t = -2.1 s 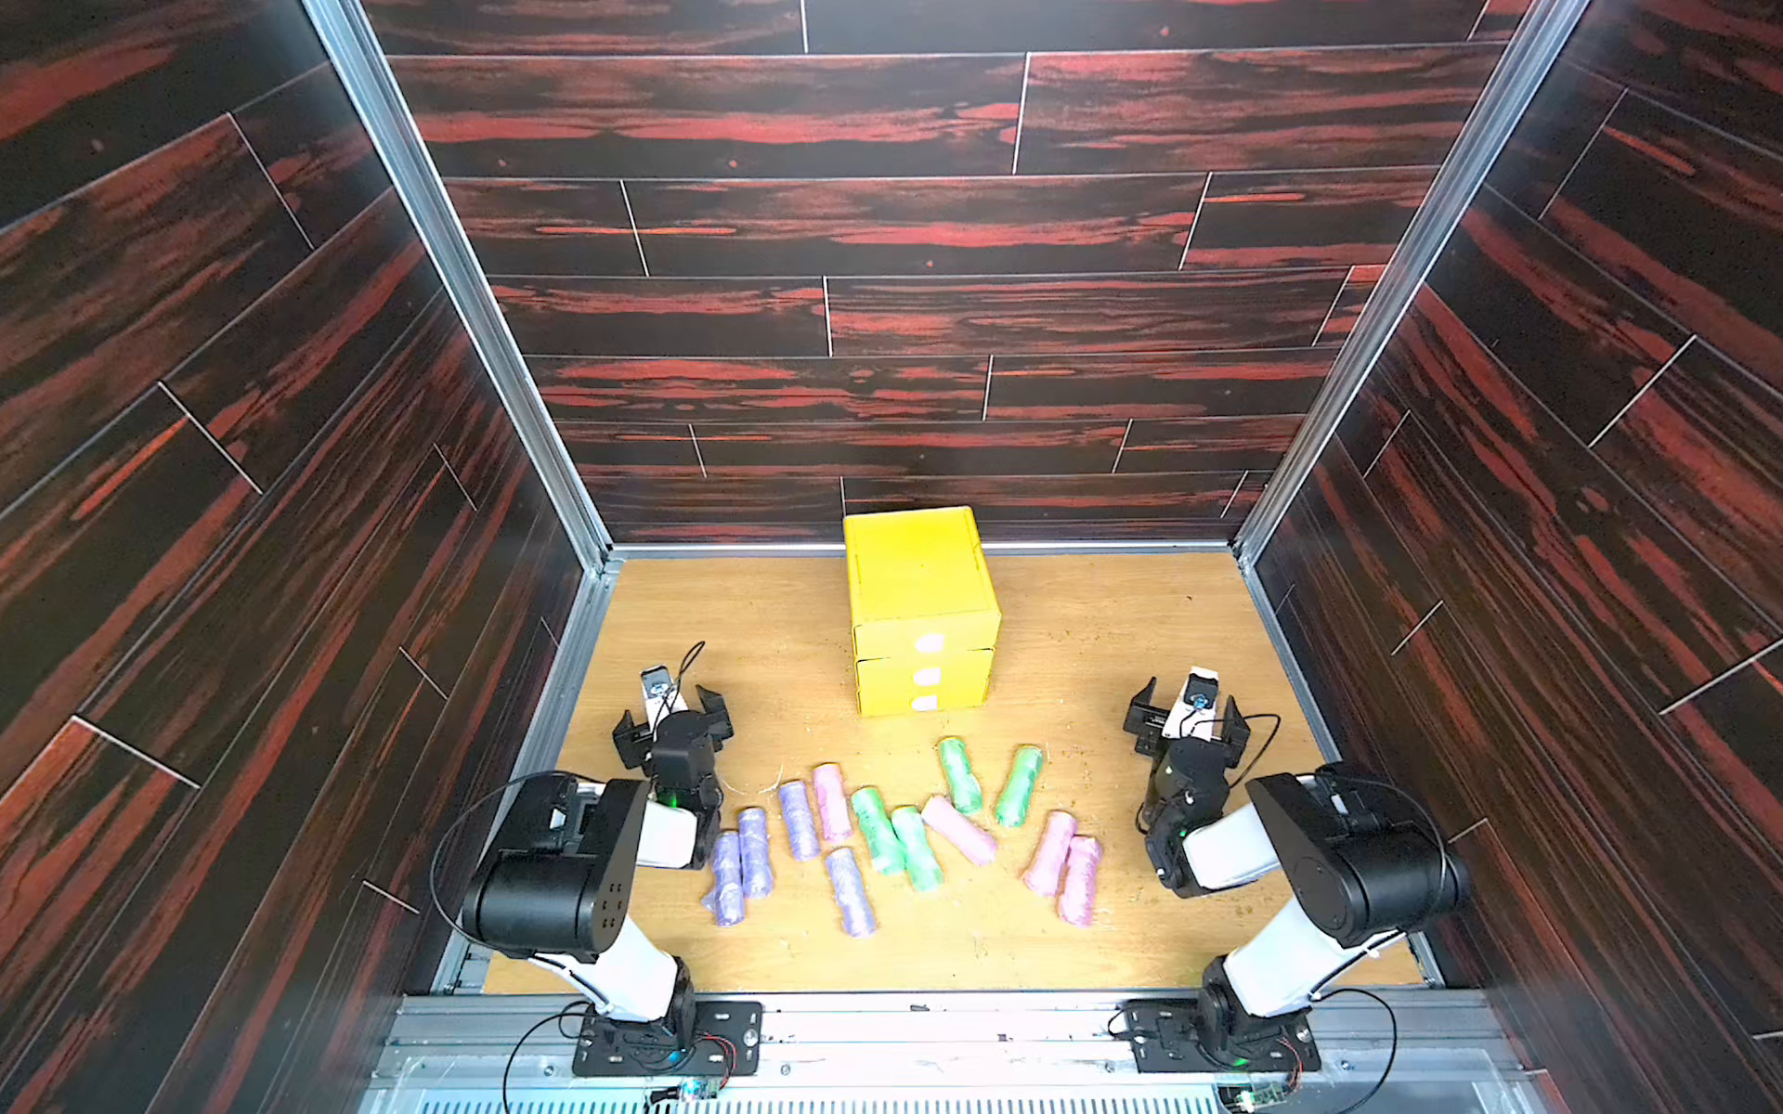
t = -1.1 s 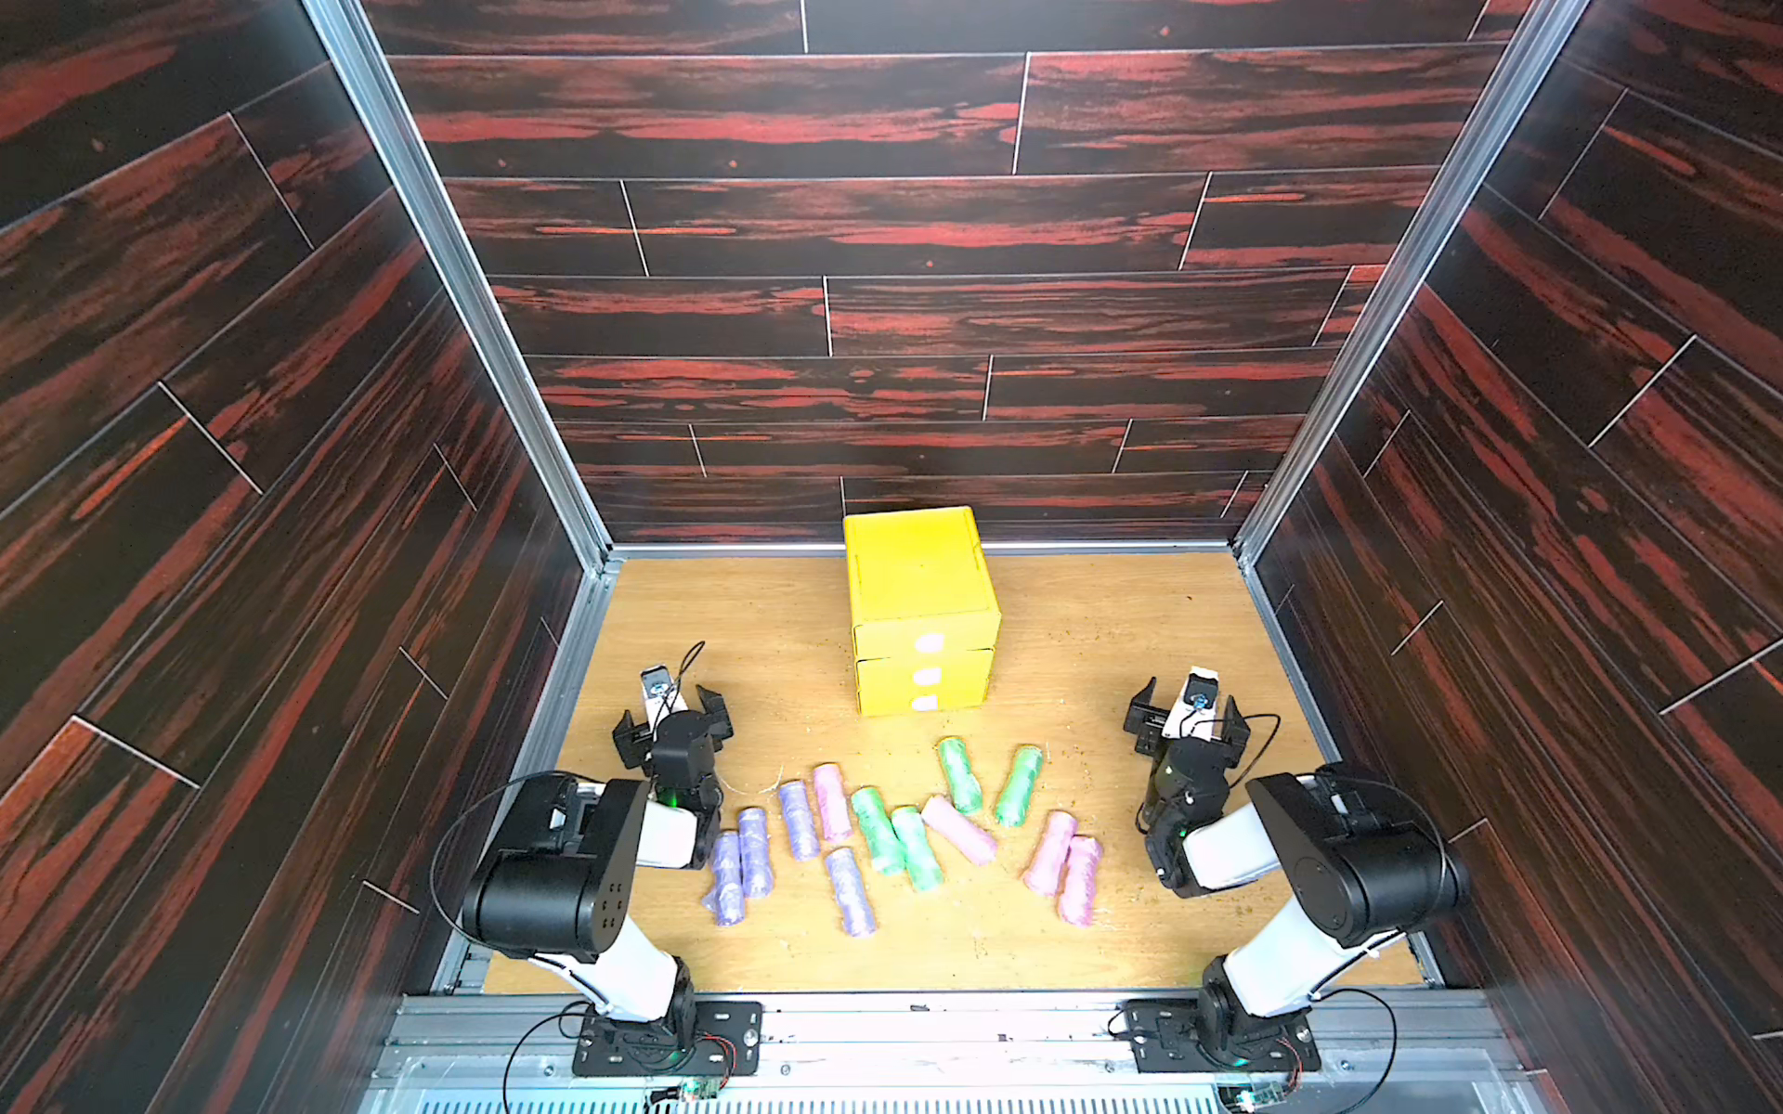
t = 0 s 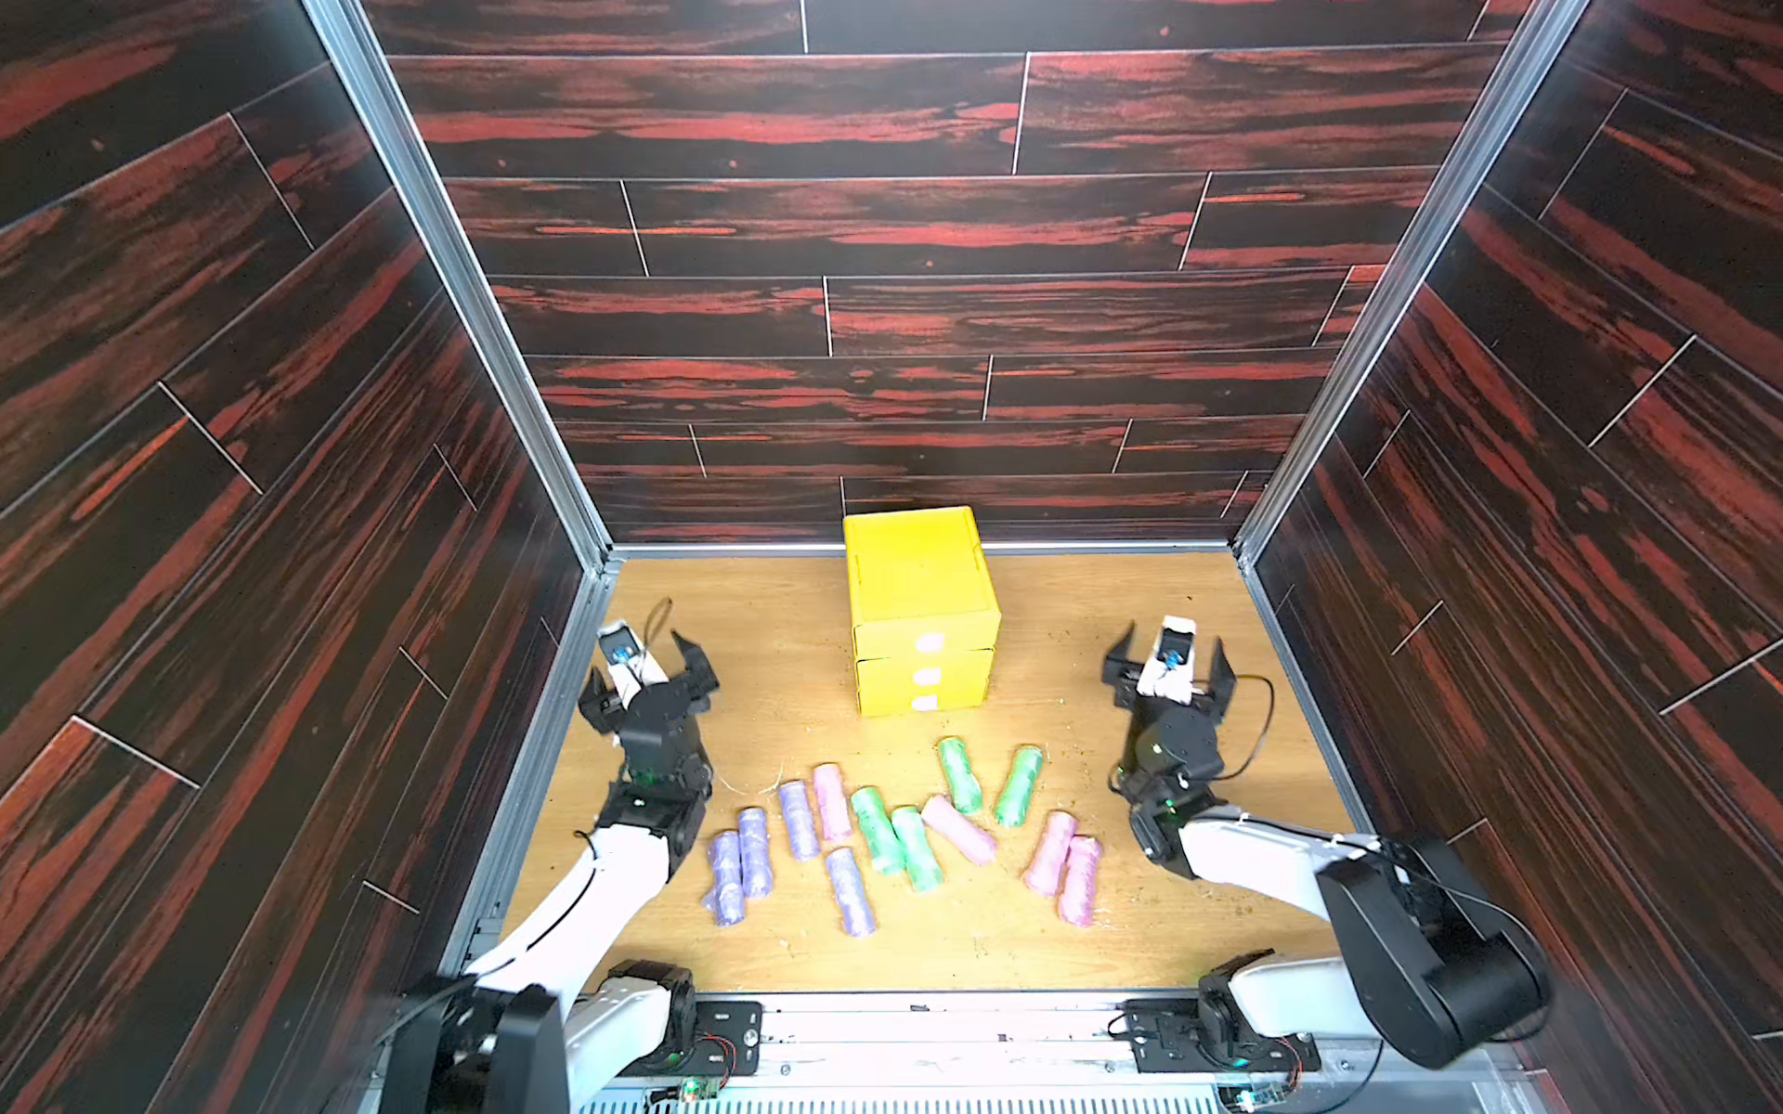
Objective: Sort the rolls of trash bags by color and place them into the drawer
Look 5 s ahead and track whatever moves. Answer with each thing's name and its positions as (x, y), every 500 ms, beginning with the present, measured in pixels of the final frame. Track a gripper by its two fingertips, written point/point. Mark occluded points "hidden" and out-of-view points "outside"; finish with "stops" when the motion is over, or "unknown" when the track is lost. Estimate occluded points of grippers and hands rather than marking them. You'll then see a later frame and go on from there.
left gripper: (591, 668)/(677, 632) (660, 581)/(745, 556) (813, 535)/(850, 510) (827, 553)/(862, 525) (839, 562)/(872, 535) stops
right gripper: (1131, 621)/(1220, 638) (971, 670)/(1053, 633) (950, 721)/(1025, 666) (955, 710)/(1020, 649) (951, 707)/(999, 631) (937, 687)/(969, 607) (927, 692)/(950, 619) (924, 685)/(942, 620) (922, 675)/(934, 623) (922, 660)/(928, 638) (928, 691)/(932, 668)

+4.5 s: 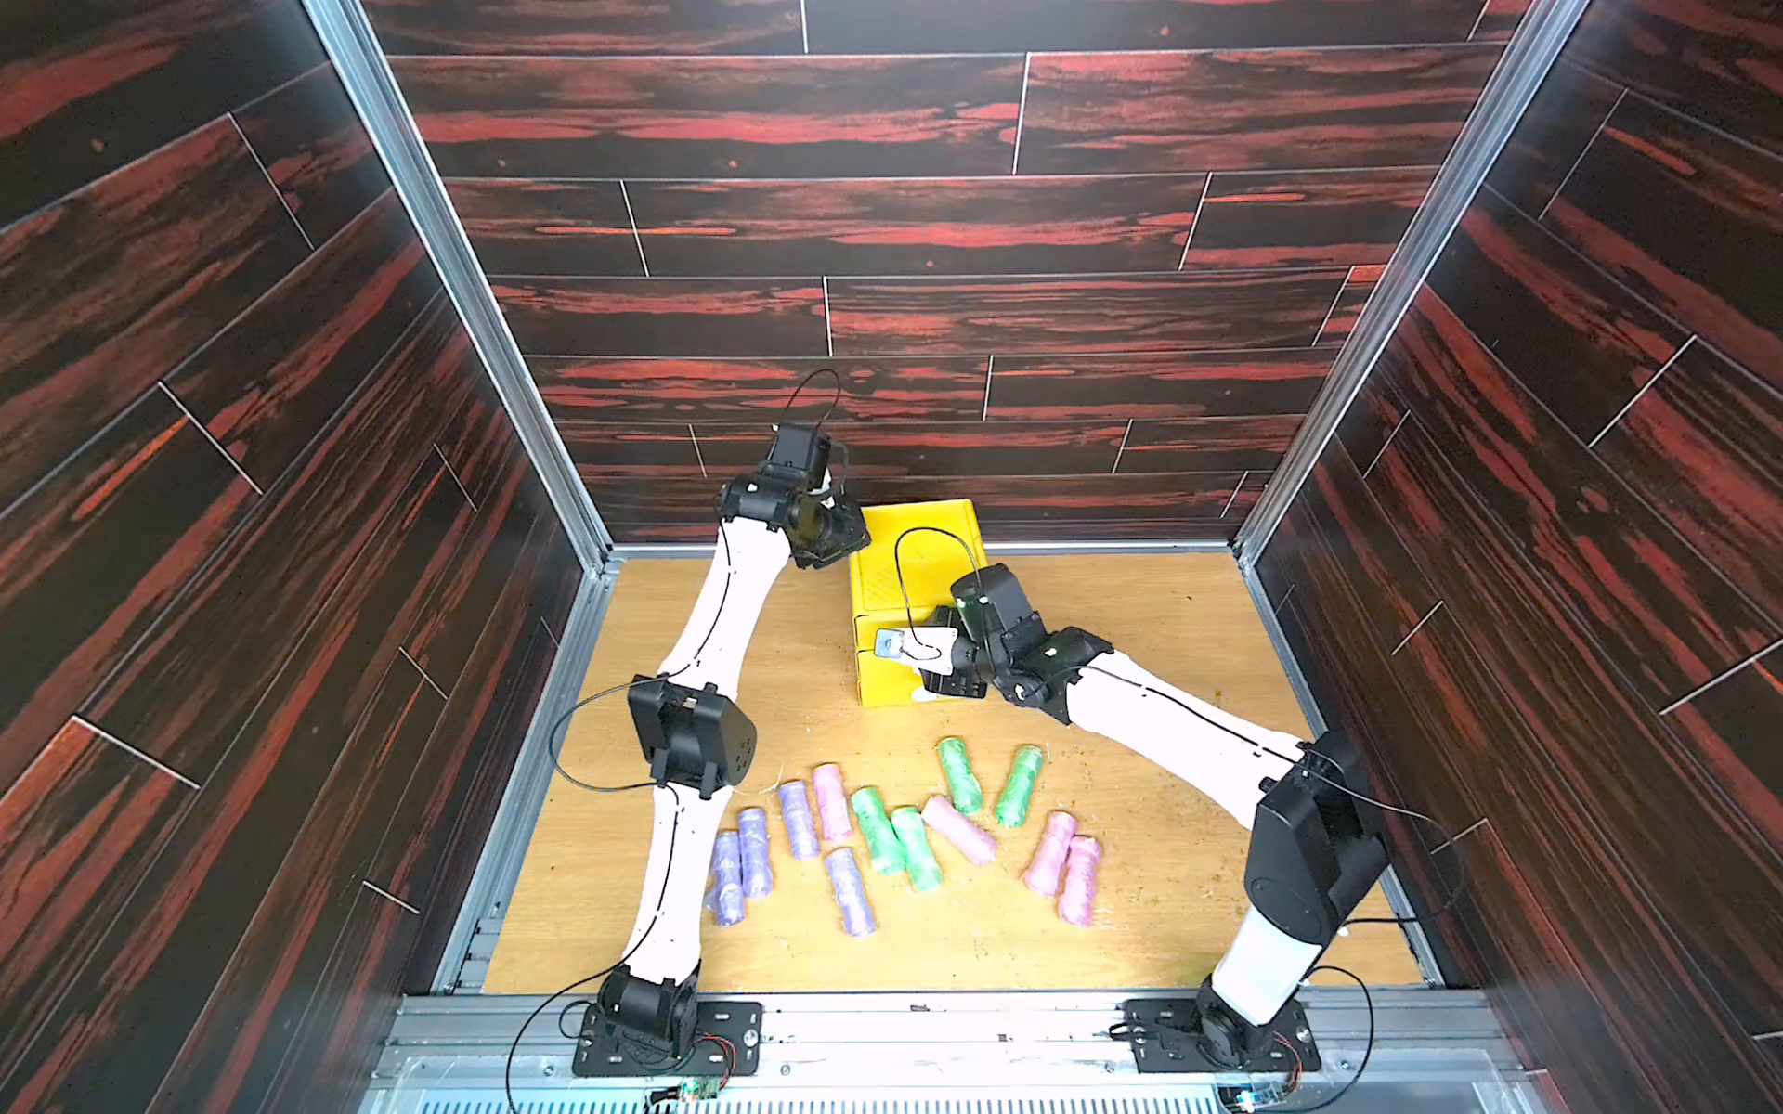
yellow drawer with white handle: (925, 599) (929, 628) (933, 657) stops
pink trash bag roll: (1078, 880) (1078, 880) (1078, 880) (1078, 880) (1078, 880) (1078, 880) (1078, 880) (1078, 880) (1078, 880) (1090, 885) (1104, 818)
left gripper: (841, 554)/(869, 532) (841, 554)/(869, 532) (841, 554)/(869, 532) (841, 554)/(869, 532) (841, 554)/(869, 532) (841, 554)/(869, 532) (844, 553)/(872, 529) (834, 545)/(844, 505) (822, 543)/(811, 487) (810, 587)/(799, 534) (788, 627)/(777, 575)
right gripper: (922, 660)/(928, 638) (928, 691)/(932, 668) (933, 721)/(936, 699) (937, 722)/(950, 678) (958, 670)/(1006, 601) (1055, 711)/(1125, 682) (1083, 794)/(1148, 798) (1070, 858)/(1131, 881) (1059, 874)/(1114, 893) (1070, 884)/(1117, 897) (1085, 818)/(1127, 829)

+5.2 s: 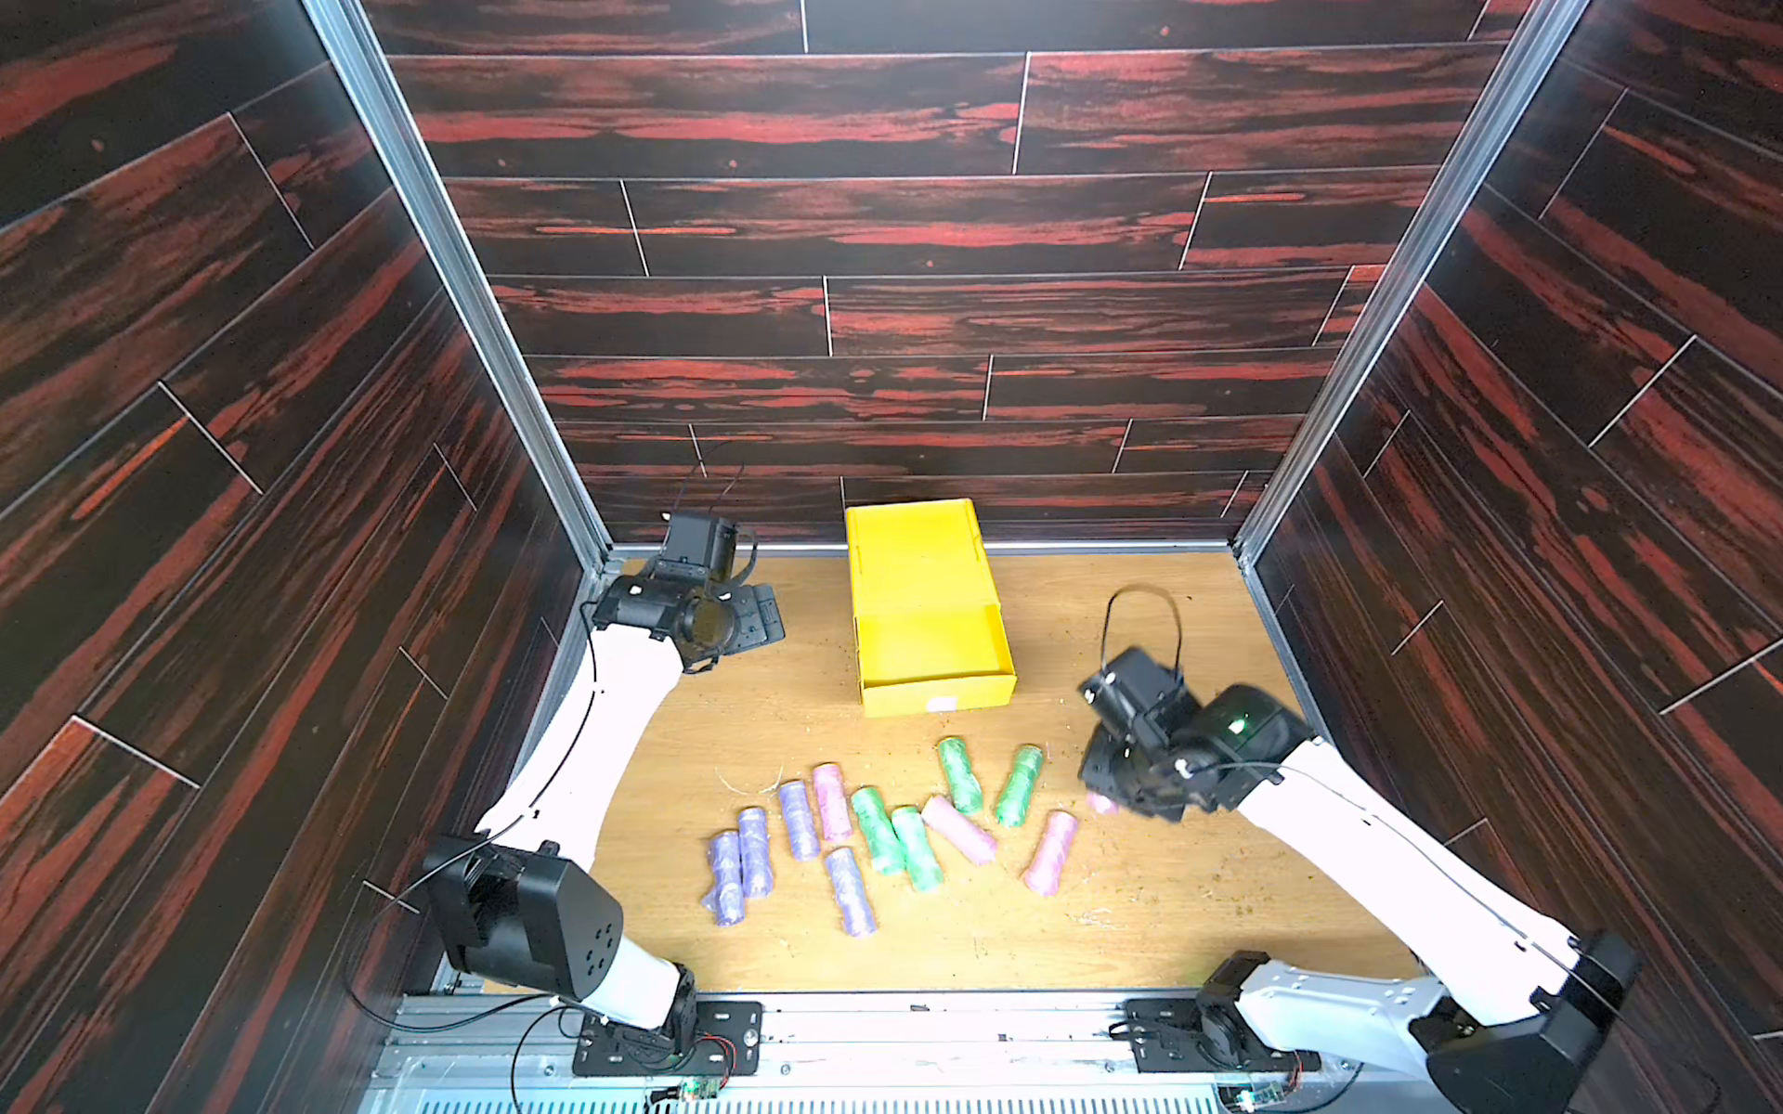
pink trash bag roll: (1109, 771) (1049, 641) (989, 510) (963, 580) (942, 641) (937, 645) (933, 649) (933, 652) (934, 664) stops
left gripper: (783, 638)/(772, 588) (779, 639)/(767, 589) (775, 641)/(763, 590) (767, 636)/(752, 587) (761, 632)/(744, 585) (759, 631)/(741, 583) stops
right gripper: (1089, 771)/(1131, 783) (1034, 657)/(1066, 643) (978, 543)/(1000, 504) (954, 607)/(966, 572) (933, 660)/(939, 627) (927, 663)/(932, 630) (923, 666)/(929, 630) (925, 646)/(932, 596) (939, 588)/(968, 534) (975, 599)/(1033, 563) (1010, 719)/(1067, 712)

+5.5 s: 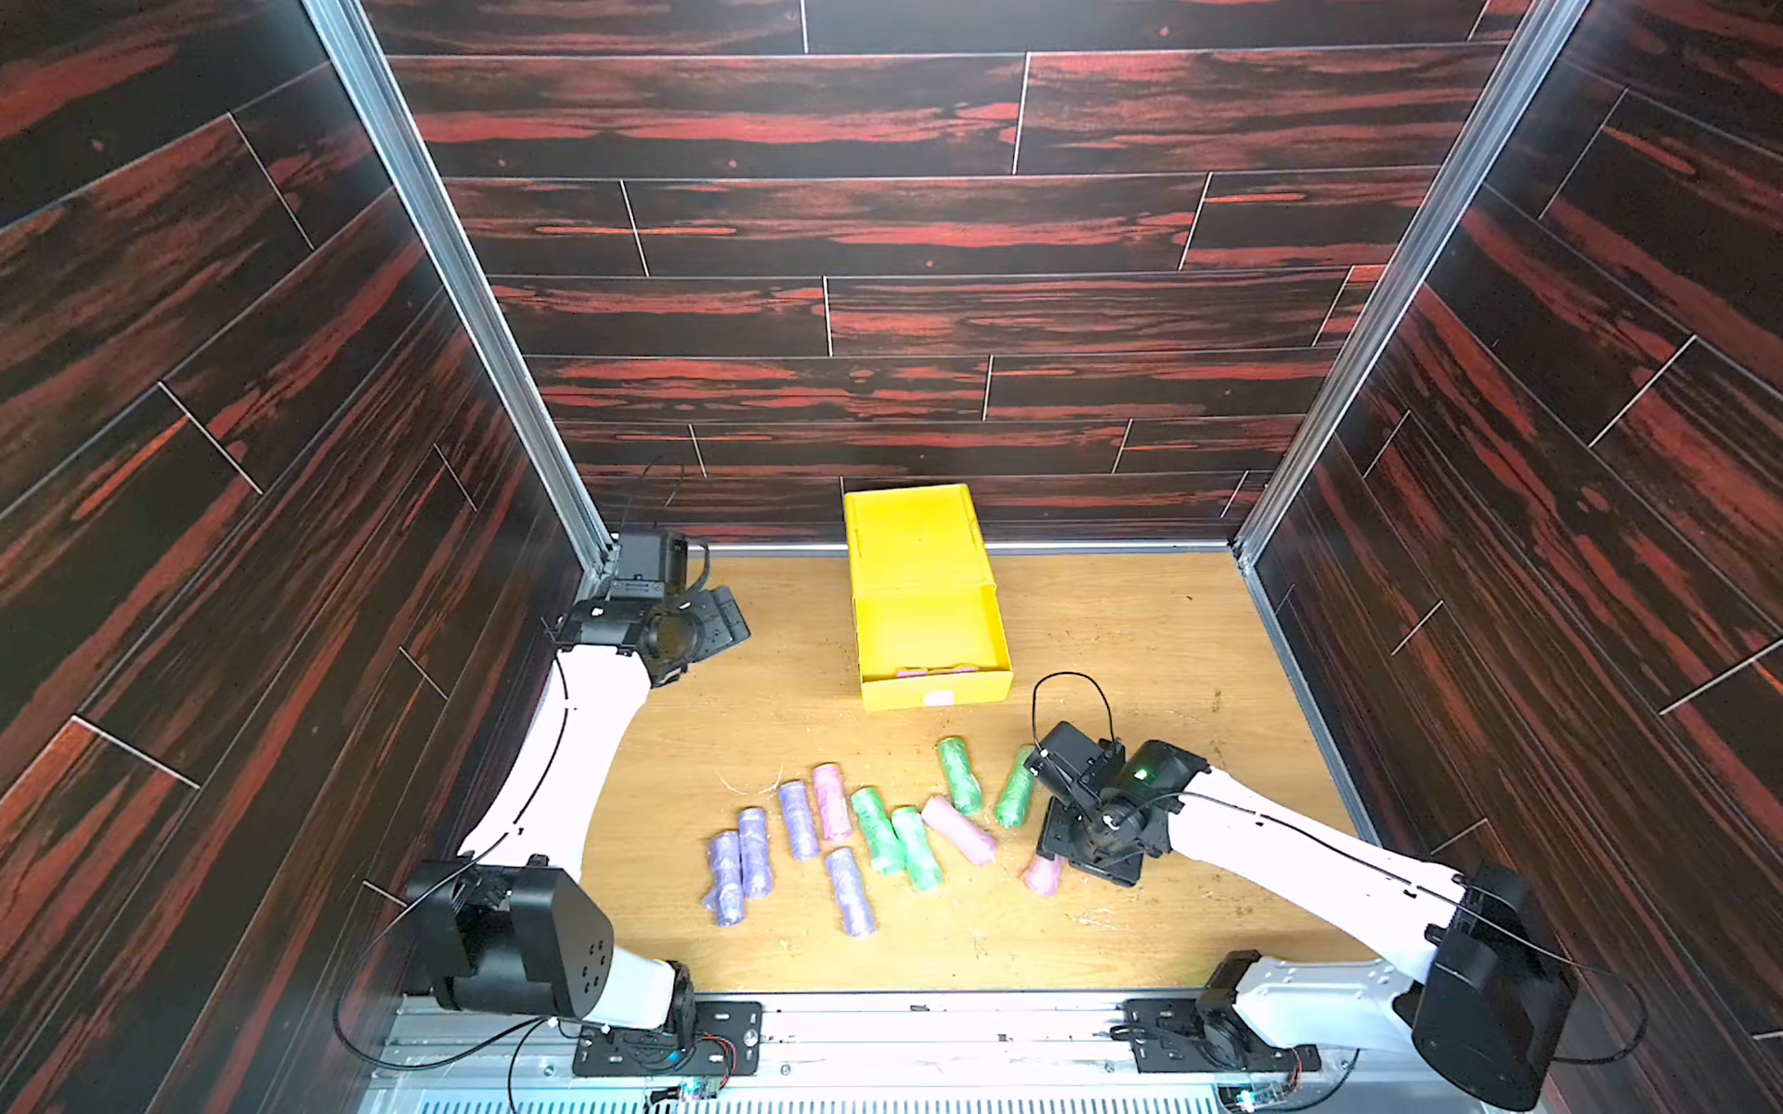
pink trash bag roll: (1050, 852) (1050, 853) (1059, 849) (1085, 777) (1108, 591) (1081, 466) (1011, 482) (944, 558) (941, 603) (936, 618) (928, 624)
right gripper: (1045, 838)/(1100, 861) (1030, 843)/(1080, 861) (1041, 841)/(1083, 855) (1065, 770)/(1107, 784) (1085, 605)/(1128, 597) (1063, 503)/(1104, 472) (1003, 520)/(1029, 480) (943, 587)/(951, 546) (939, 625)/(944, 586) (933, 638)/(936, 601) (924, 643)/(927, 607)

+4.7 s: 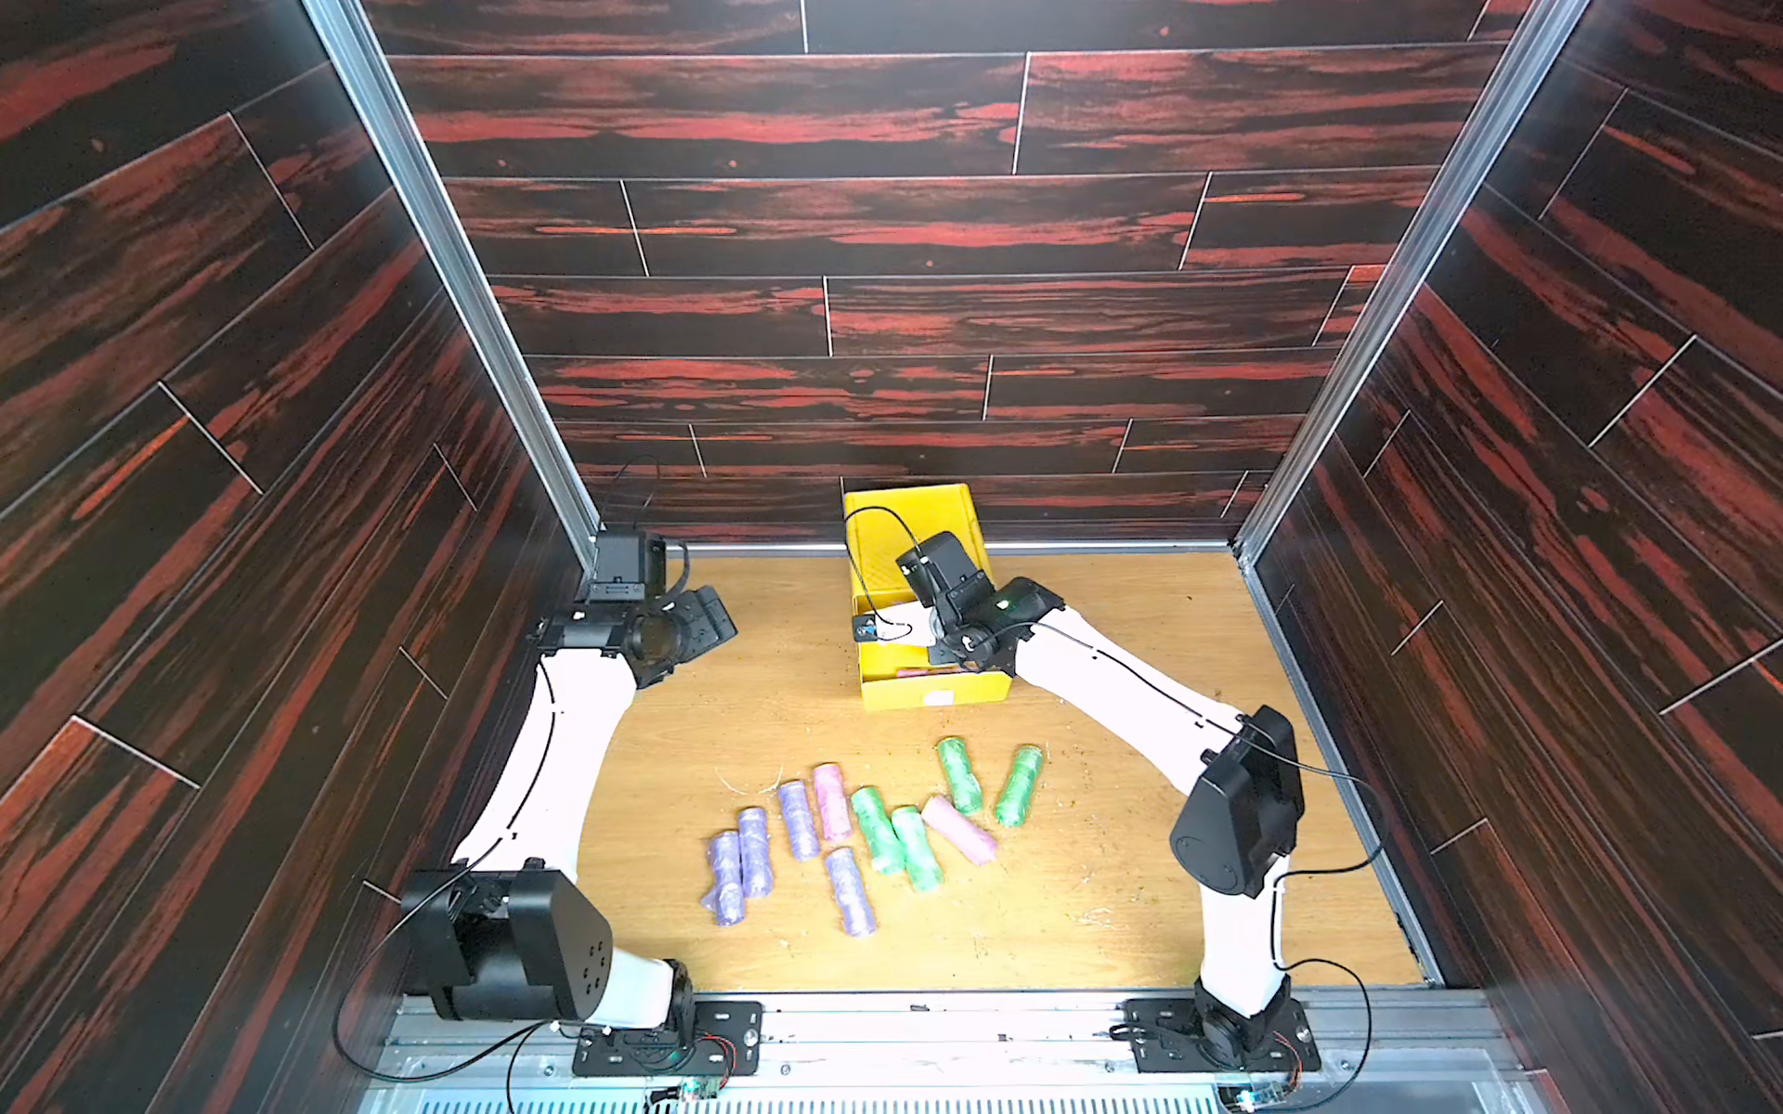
pink trash bag roll: (830, 805) (830, 805) (830, 805) (830, 805) (830, 805) (830, 805) (830, 805) (830, 805) (833, 805) (825, 797) (808, 755)
left gripper: (735, 632)/(713, 588) (733, 632)/(710, 585) (733, 632)/(710, 585) (733, 632)/(710, 585) (761, 649)/(744, 599) (802, 755)/(786, 707) (838, 791)/(802, 783) (855, 808)/(816, 816) (850, 808)/(816, 816) (844, 799)/(808, 805) (828, 758)/(792, 763)
right gripper: (931, 643)/(933, 607) (919, 643)/(922, 607) (925, 646)/(928, 593) (942, 610)/(956, 549) (992, 557)/(1048, 512) (1084, 571)/(1162, 557) (1100, 599)/(1178, 585) (1103, 613)/(1181, 599) stops

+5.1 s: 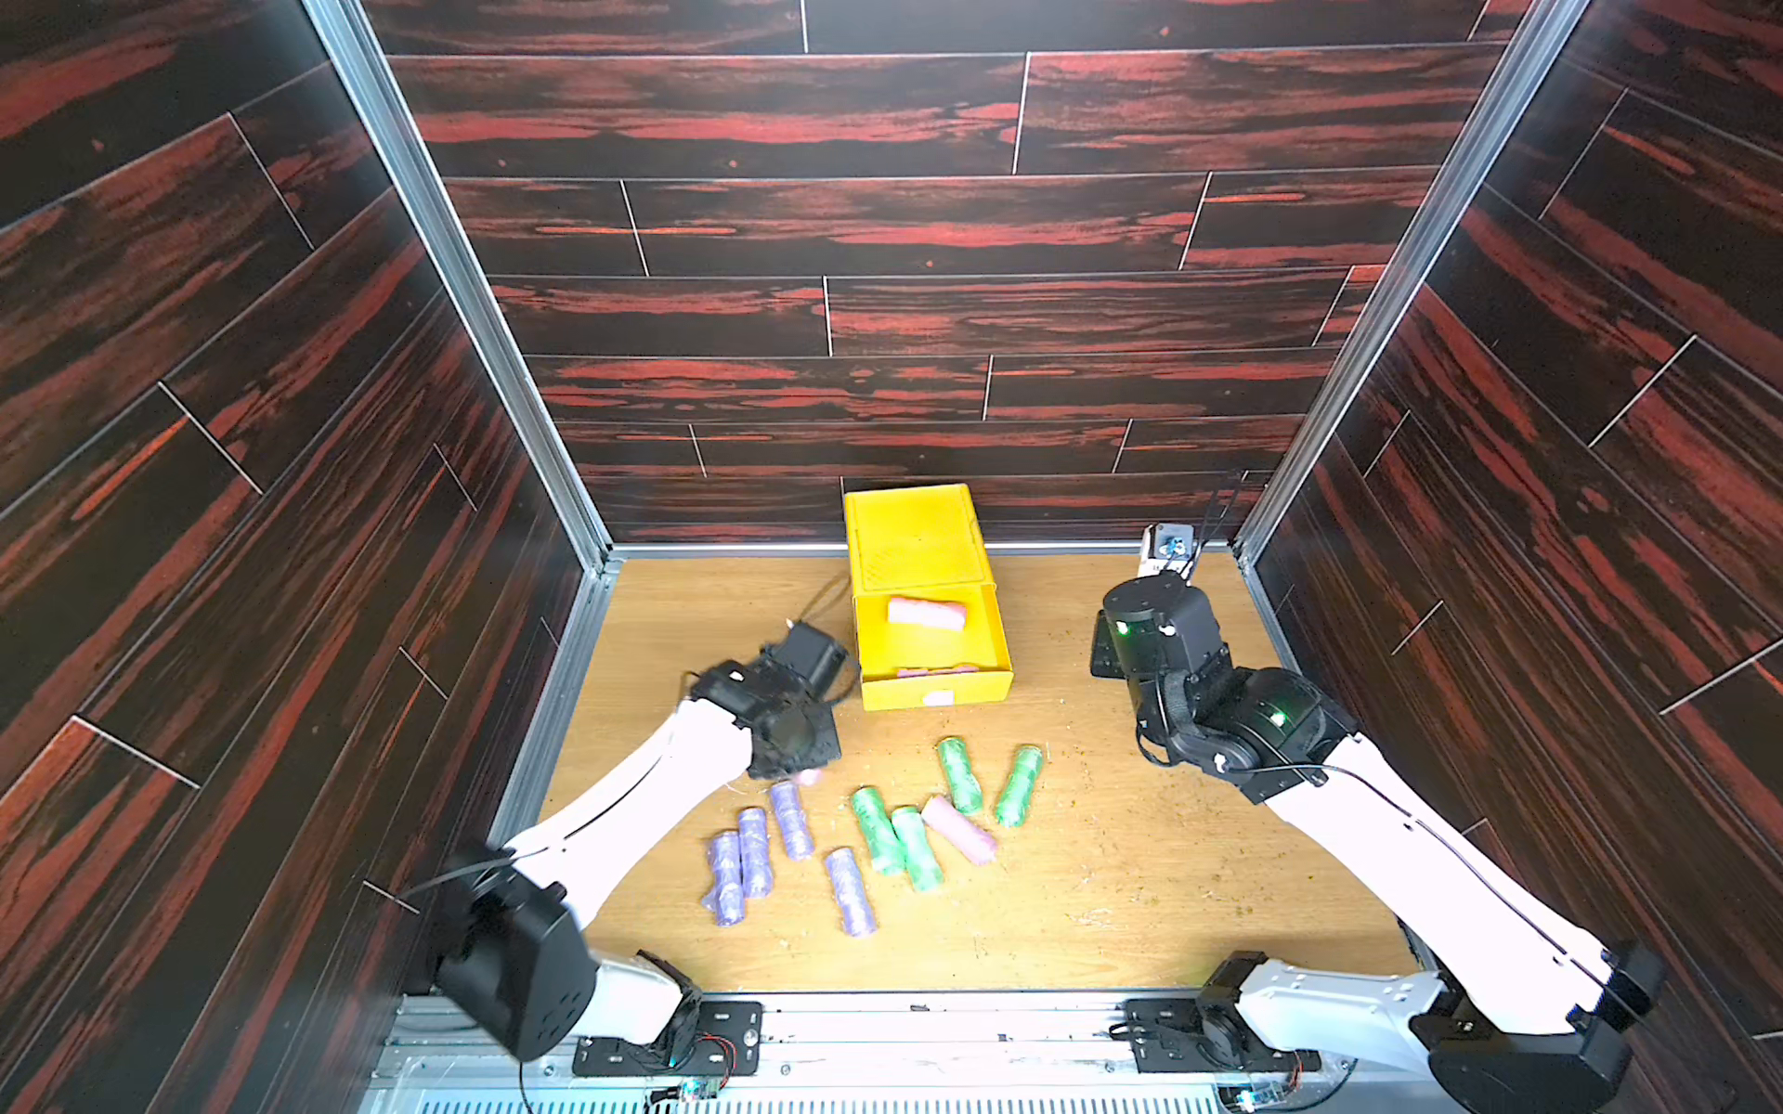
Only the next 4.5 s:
pink trash bag roll: (805, 746) (804, 652) (816, 665) (782, 707) (777, 702) (777, 702) (777, 702) (778, 703) (776, 690) (764, 633)
left gripper: (825, 749)/(788, 755) (829, 648)/(801, 632) (876, 610)/(855, 585) (830, 604)/(806, 580) (762, 625)/(725, 602) (788, 664)/(745, 640) (795, 703)/(755, 676) (798, 696)/(768, 674) (800, 684)/(772, 665) (793, 629)/(766, 608)
right gripper: (1103, 613)/(1181, 599) (1119, 619)/(1197, 609) (1124, 629)/(1202, 620) stops

